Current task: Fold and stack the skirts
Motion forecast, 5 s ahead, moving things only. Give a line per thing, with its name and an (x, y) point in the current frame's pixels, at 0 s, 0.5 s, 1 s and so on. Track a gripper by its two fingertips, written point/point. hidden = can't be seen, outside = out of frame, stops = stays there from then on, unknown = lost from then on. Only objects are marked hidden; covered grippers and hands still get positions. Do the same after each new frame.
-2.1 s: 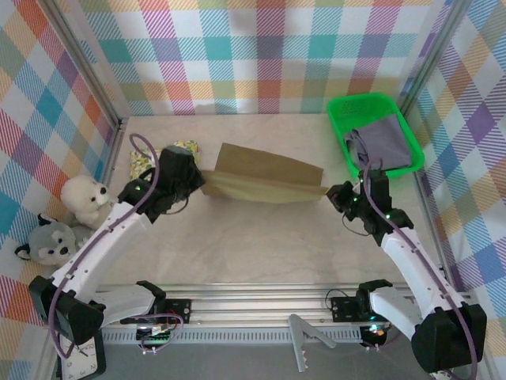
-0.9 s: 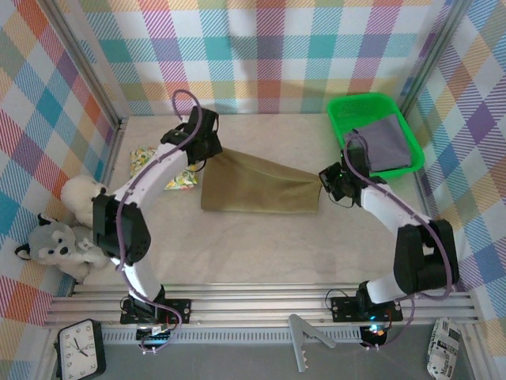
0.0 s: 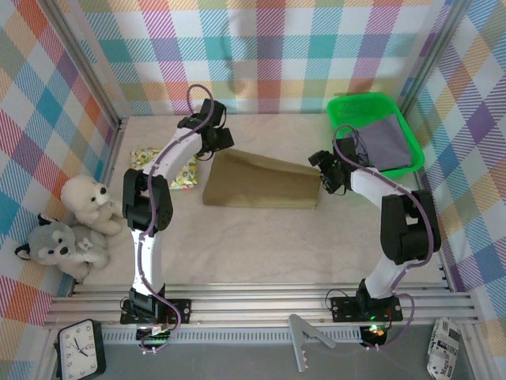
robot's left gripper: (205, 149)/(225, 142) (227, 185)/(250, 175) (223, 205)/(245, 193) (218, 205)/(239, 191) (225, 202)/(247, 189) (265, 213)/(288, 201) (257, 194)/(279, 182) (238, 161)/(257, 146) (235, 164)/(254, 150) (243, 168)/(263, 155) (268, 205)/(277, 203)
robot's right gripper: (313, 162)/(324, 181) (284, 180)/(302, 196) (280, 190)/(298, 205) (277, 191)/(295, 206) (288, 180)/(307, 195) (295, 163)/(314, 179) (287, 160)/(305, 176) (269, 152)/(283, 169) (291, 158)/(306, 175) (312, 176)/(329, 195) (313, 201)/(324, 218)

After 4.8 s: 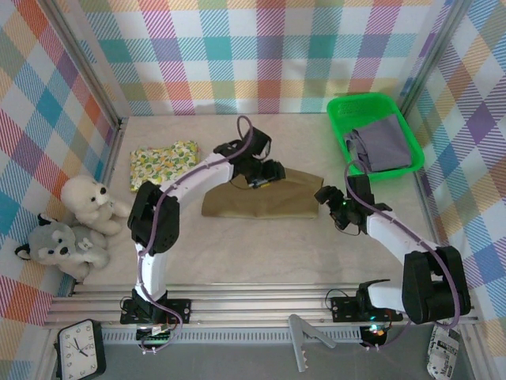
olive brown skirt: (258, 190) (261, 190) (264, 191) (268, 190) (257, 189) (249, 189) (250, 190) (252, 189) (254, 188) (255, 187) (252, 190)
robot's left gripper: (268, 182)/(280, 177) (268, 212)/(276, 209) (265, 208)/(278, 203) (220, 200)/(230, 195) (223, 201)/(226, 199) stops
robot's right gripper: (318, 197)/(331, 214) (305, 204)/(316, 220) (312, 202)/(312, 203) (322, 198)/(323, 198) (273, 171)/(275, 171) (237, 203)/(237, 202) (255, 190)/(256, 189) (306, 178)/(307, 179) (321, 196)/(322, 197) (261, 172)/(263, 172) (237, 202)/(238, 202)

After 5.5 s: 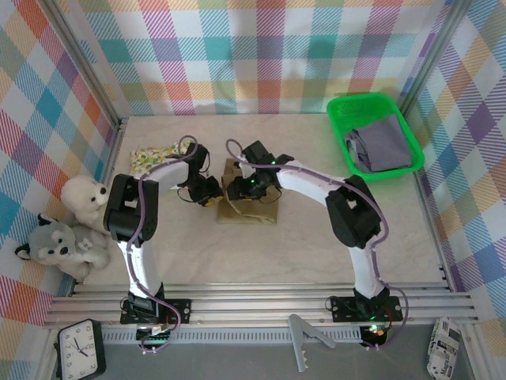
robot's left gripper: (214, 202)/(220, 198) (230, 191)/(236, 187) (232, 200)/(239, 197) (227, 187)/(238, 183) (207, 190)/(223, 183) (212, 191)/(227, 184) (217, 195)/(225, 191) (219, 194)/(219, 194) (219, 194)/(219, 194) (219, 191)/(220, 191) (221, 195)/(221, 195)
robot's right gripper: (230, 197)/(240, 197) (264, 171)/(264, 171) (276, 200)/(277, 201) (270, 192)/(280, 196) (266, 186)/(276, 185) (266, 184)/(267, 184) (255, 167)/(255, 167) (250, 166)/(256, 164) (254, 179)/(262, 177) (259, 177)/(260, 177) (266, 188)/(267, 188)

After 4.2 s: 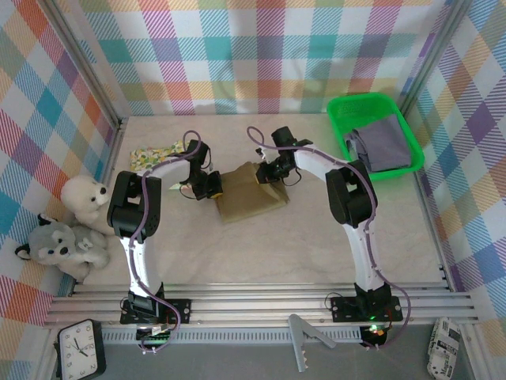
olive brown skirt: (251, 192) (251, 195) (251, 196) (251, 196) (251, 196) (251, 196) (250, 195) (238, 185) (197, 160) (182, 152) (173, 158)
robot's left gripper: (219, 194)/(219, 194) (221, 188)/(221, 188) (221, 194)/(221, 194) (220, 194)/(221, 194) (208, 200)/(224, 191) (218, 202)/(228, 196) (223, 199)/(223, 199) (213, 174)/(213, 174) (193, 133)/(194, 133) (167, 129)/(167, 130) (133, 161)/(134, 161)
robot's right gripper: (258, 181)/(258, 181) (266, 183)/(266, 183) (268, 182)/(277, 183) (260, 176)/(261, 176) (261, 182)/(261, 182) (261, 182)/(261, 182) (260, 183)/(260, 183) (259, 161)/(281, 168) (268, 158)/(290, 167) (268, 160)/(291, 168) (270, 162)/(292, 171)

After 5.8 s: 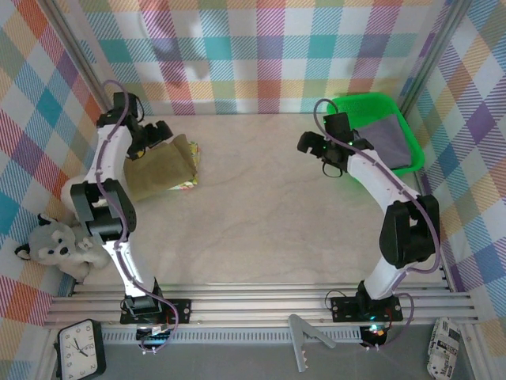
purple-grey skirt: (379, 146) (379, 146) (379, 147) (379, 147) (378, 147) (376, 137) (318, 166) (271, 190) (267, 193) stops
robot's left gripper: (143, 152)/(166, 138) (163, 163)/(184, 152) (164, 145)/(186, 134) (161, 148)/(183, 135) (160, 155)/(182, 142) (162, 157)/(184, 143) (165, 156)/(186, 142) (186, 161)/(208, 149) (206, 185)/(230, 175) (196, 209)/(219, 196) (195, 208)/(216, 195)
robot's right gripper: (305, 145)/(329, 155) (328, 147)/(353, 157) (360, 143)/(384, 153) (345, 145)/(366, 157) (355, 150)/(356, 150) (368, 95)/(368, 96) (289, 78)/(289, 78) (262, 170)/(284, 163) (299, 151)/(321, 161) (290, 150)/(302, 162) (295, 158)/(297, 160)

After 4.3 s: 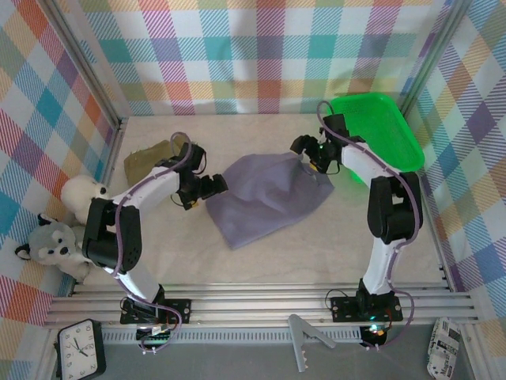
purple-grey skirt: (265, 196) (265, 196) (265, 196) (263, 188) (259, 176) (258, 162) (260, 146) (263, 141) (266, 140) (268, 153) (270, 167)
robot's left gripper: (198, 203)/(222, 191) (194, 209)/(217, 195) (201, 205)/(217, 195) (205, 204)/(216, 200) (212, 203)/(212, 203) (182, 112)/(183, 112) (179, 79)/(179, 79) (192, 66)/(192, 65) (202, 142)/(202, 142) (186, 203)/(209, 191) (237, 196)/(259, 184)
robot's right gripper: (293, 151)/(309, 164) (291, 154)/(301, 165) (298, 162)/(298, 162) (297, 161)/(297, 161) (299, 158)/(299, 158) (327, 108)/(327, 108) (345, 95)/(345, 95) (321, 82)/(321, 82) (313, 150)/(315, 151) (304, 196)/(320, 209) (299, 181)/(315, 200)

